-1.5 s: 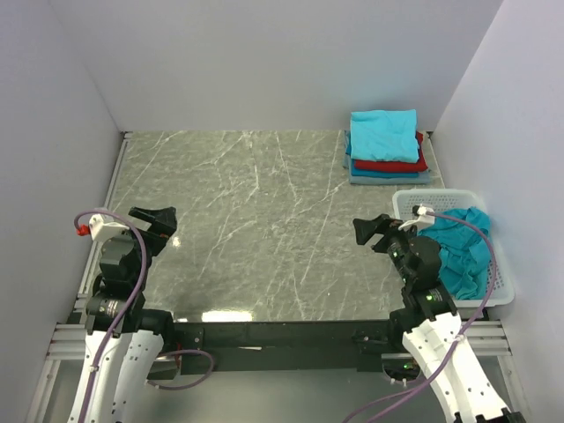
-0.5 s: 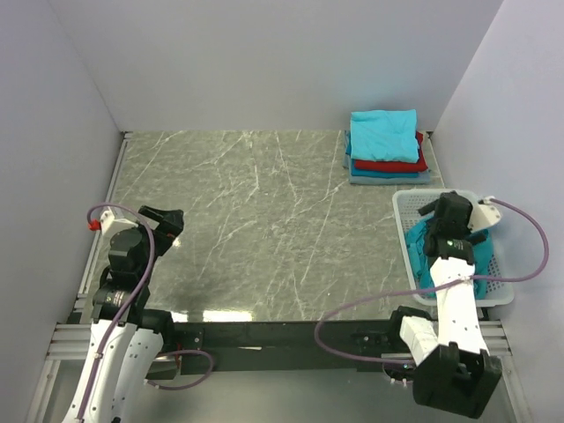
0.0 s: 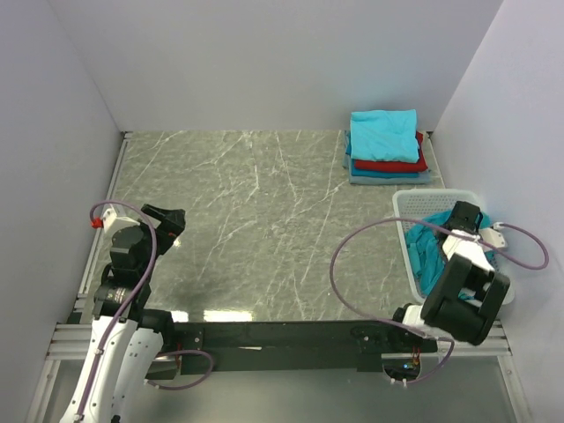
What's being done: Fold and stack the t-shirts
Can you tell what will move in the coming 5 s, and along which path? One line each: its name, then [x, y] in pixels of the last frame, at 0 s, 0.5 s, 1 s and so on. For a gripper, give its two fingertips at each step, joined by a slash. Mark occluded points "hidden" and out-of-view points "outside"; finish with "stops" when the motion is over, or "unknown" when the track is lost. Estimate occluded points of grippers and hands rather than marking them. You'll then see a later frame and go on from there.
teal t-shirt: [449, 254] [454, 246] [459, 238] [396, 223] [314, 207] [267, 216] [264, 222] [264, 222] [263, 222] stops
white perforated laundry basket: [452, 247] [450, 242] [448, 236] stops
robot's left gripper: [164, 231]/[182, 210] [162, 232]/[179, 210] [162, 233]/[179, 211] [162, 233]/[179, 212] [162, 236]/[179, 215] [170, 238]/[188, 217] [216, 260]/[235, 246] [227, 265]/[245, 252] [235, 252]/[235, 252] [226, 247]/[226, 247] [222, 249]/[222, 249]
robot's right gripper: [442, 242]/[452, 270] [446, 251]/[447, 252] [462, 224]/[462, 225] [429, 136]/[431, 137] [303, 122]/[305, 122] [293, 200]/[319, 197] [315, 221]/[341, 221] [309, 224]/[333, 224] [302, 234]/[322, 230] [301, 227]/[316, 223] [315, 231]/[315, 231]

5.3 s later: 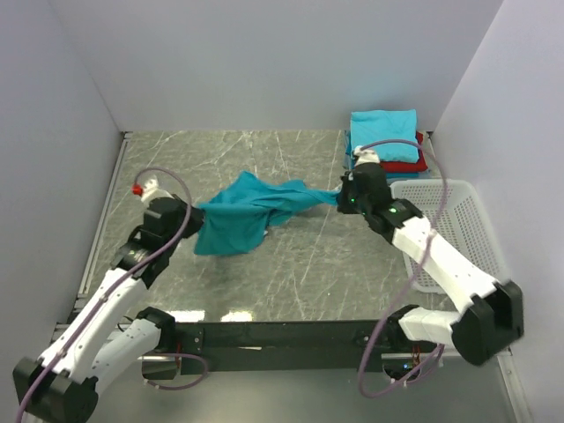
teal t-shirt: [251, 210] [260, 204] [246, 208] [227, 219] [226, 233] [223, 235] [221, 231] [232, 200] [237, 189] stops
robot's left gripper: [203, 212]/[204, 212] [143, 162]/[144, 162] [78, 167]/[78, 167] [126, 145]/[134, 135] [154, 175]/[174, 153] [193, 245]/[210, 226] [193, 252]/[210, 231] [199, 201]/[216, 184] [197, 187]/[217, 171] [182, 239]/[200, 220] [188, 261]/[204, 240]
robot's right gripper: [337, 199]/[337, 199] [382, 158]/[382, 158] [434, 154]/[434, 154] [368, 170]/[368, 170] [342, 198]/[365, 204] [309, 208]/[332, 208] [307, 214]/[330, 215] [317, 212]/[339, 217] [319, 222]/[343, 227] [350, 192]/[377, 204] [349, 200]/[375, 213]

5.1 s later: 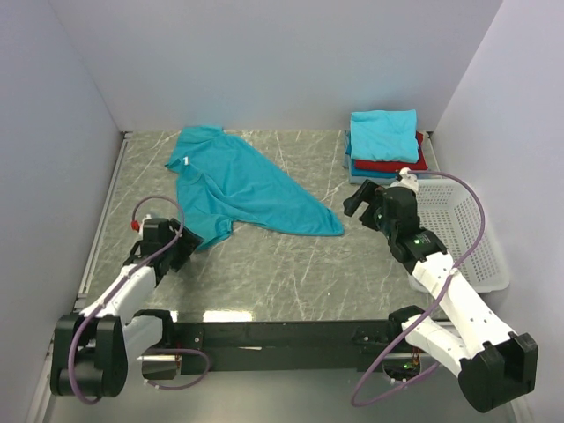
teal t-shirt: [238, 188] [238, 188] [236, 190] [234, 192] [234, 193] [244, 183] [262, 188] [253, 228] [348, 288] [357, 312] [354, 315]
robot's left gripper: [189, 256]/[202, 239] [197, 241]/[198, 241] [193, 247]/[193, 247] [189, 249]/[189, 249] [188, 250]/[188, 250] [172, 205]/[172, 204] [122, 158]/[123, 158] [32, 145]/[34, 145] [127, 119]/[130, 117] [191, 184]/[210, 168] [262, 243]/[283, 240]
robot's right gripper: [345, 201]/[371, 213] [339, 207]/[365, 217] [335, 228]/[358, 236] [332, 231]/[348, 235] [340, 232]/[340, 232] [353, 189]/[353, 189] [397, 159]/[397, 159] [461, 167]/[461, 167] [392, 155]/[392, 155] [342, 194]/[354, 197] [353, 185]/[373, 193]

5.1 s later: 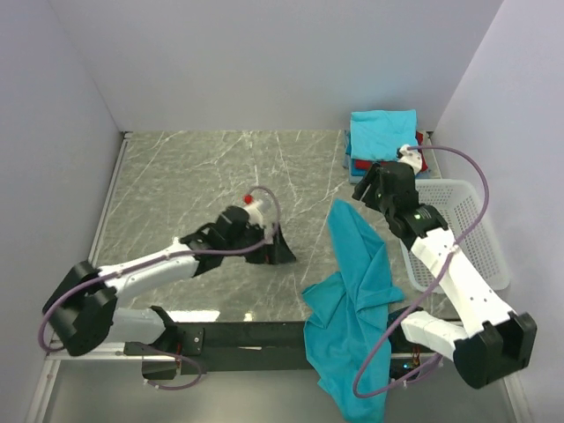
teal t-shirt: [354, 315] [354, 315] [352, 315] [320, 299] [279, 272] [259, 242] [260, 248] [264, 259] stops
robot's left gripper: [274, 257]/[295, 258] [306, 293]/[325, 300] [304, 292]/[304, 292] [239, 240]/[239, 240] [204, 205]/[204, 205] [198, 173]/[198, 173] [208, 200]/[208, 200] [209, 195]/[209, 195] stops
robot's right gripper: [356, 186]/[377, 195] [363, 198]/[383, 207] [363, 200]/[384, 208] [332, 210]/[354, 214] [308, 197]/[330, 200] [314, 196]/[336, 199] [313, 220]/[332, 223] [315, 242]/[338, 247] [347, 209]/[364, 215] [351, 216]/[362, 220] [355, 216]/[356, 216]

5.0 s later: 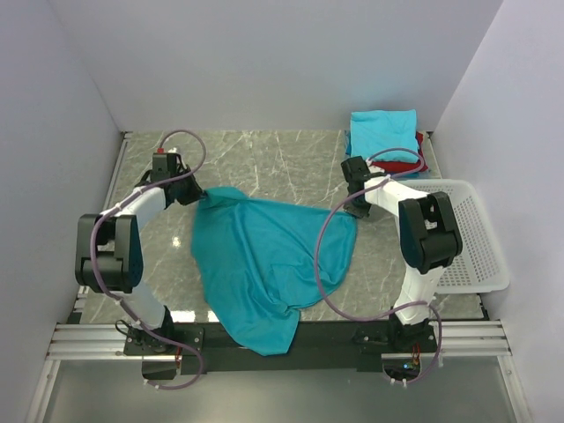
teal t-shirt: [264, 259] [263, 246] [250, 177] [257, 210] [240, 238] [242, 256] [245, 263] [246, 256] [247, 244] [245, 226] [241, 221]
robot's left gripper: [206, 195]/[206, 195] [192, 168]/[192, 168] [112, 115]/[112, 115] [17, 139]/[17, 139] [157, 113]/[157, 112] [173, 165]/[197, 155] [176, 187]/[199, 175] [186, 209]/[206, 195] [191, 192]/[208, 179] [195, 173]/[211, 160] [192, 167]/[209, 153]
robot's right gripper: [355, 216]/[357, 216] [358, 185]/[358, 185] [402, 143]/[402, 143] [445, 168]/[445, 168] [356, 143]/[356, 143] [311, 170]/[334, 175] [314, 184]/[337, 189] [307, 201]/[330, 204] [309, 187]/[332, 190] [309, 166]/[332, 169] [308, 151]/[330, 153]

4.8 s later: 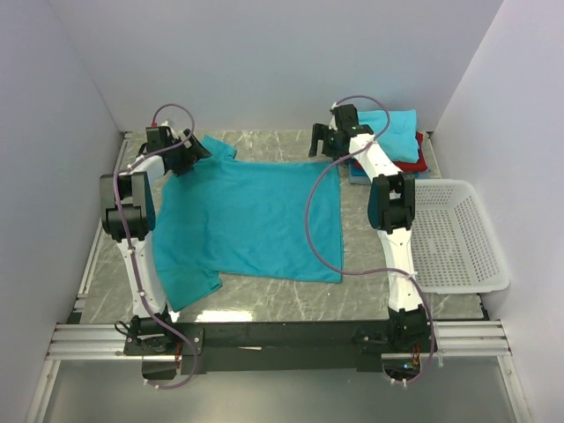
teal t-shirt: [241, 221] [241, 221] [241, 221] [243, 216] [246, 207] stops
robot's left gripper: [193, 167]/[210, 154] [181, 159]/[199, 144] [185, 215]/[203, 198] [191, 211]/[208, 195] [193, 203]/[209, 187] [173, 171]/[193, 158] [187, 267]/[204, 245] [189, 288]/[204, 261] [185, 302]/[201, 277] [196, 297]/[199, 292] [198, 291]/[198, 291]
robot's right gripper: [309, 155]/[331, 158] [307, 149]/[332, 150] [300, 209]/[326, 208] [303, 196]/[329, 198] [306, 178]/[331, 180] [315, 164]/[345, 166] [339, 195]/[367, 205] [336, 198]/[363, 209] [343, 197]/[369, 208] [344, 202]/[370, 213] [342, 208]/[368, 219]

